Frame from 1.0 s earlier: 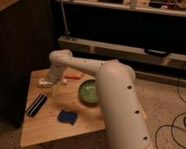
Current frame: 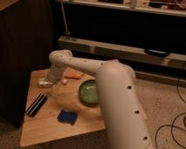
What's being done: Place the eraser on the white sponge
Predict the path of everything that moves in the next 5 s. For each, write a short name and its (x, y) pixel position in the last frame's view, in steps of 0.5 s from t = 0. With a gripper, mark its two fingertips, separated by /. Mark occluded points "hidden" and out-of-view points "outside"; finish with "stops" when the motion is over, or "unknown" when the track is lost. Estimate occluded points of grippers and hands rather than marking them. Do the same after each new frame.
black eraser with white stripes: (37, 105) (37, 105) (37, 105) (37, 105) (37, 105) (37, 105) (38, 105) (40, 105) (42, 105) (52, 115) (57, 119)
robot's right gripper: (52, 96)/(45, 82) (52, 96)/(45, 82) (50, 96)/(41, 82) (38, 99)/(23, 87) (40, 102)/(25, 91) (42, 106)/(26, 96) (38, 107)/(30, 102) (35, 104)/(34, 103) (41, 103)/(40, 102) (51, 111)/(51, 110) (56, 116)/(56, 115)

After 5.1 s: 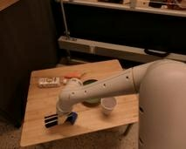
black eraser with white stripes: (58, 120) (61, 117) (62, 117) (63, 117) (63, 117) (64, 117) (65, 116) stops
robot's right gripper: (57, 116)/(56, 115) (60, 114)/(59, 113) (60, 110)/(59, 109) (60, 112)/(60, 111) (62, 114)/(61, 113) (62, 114)/(62, 113) (64, 115)/(62, 110) (64, 115)/(62, 108) (65, 117)/(62, 106) stops

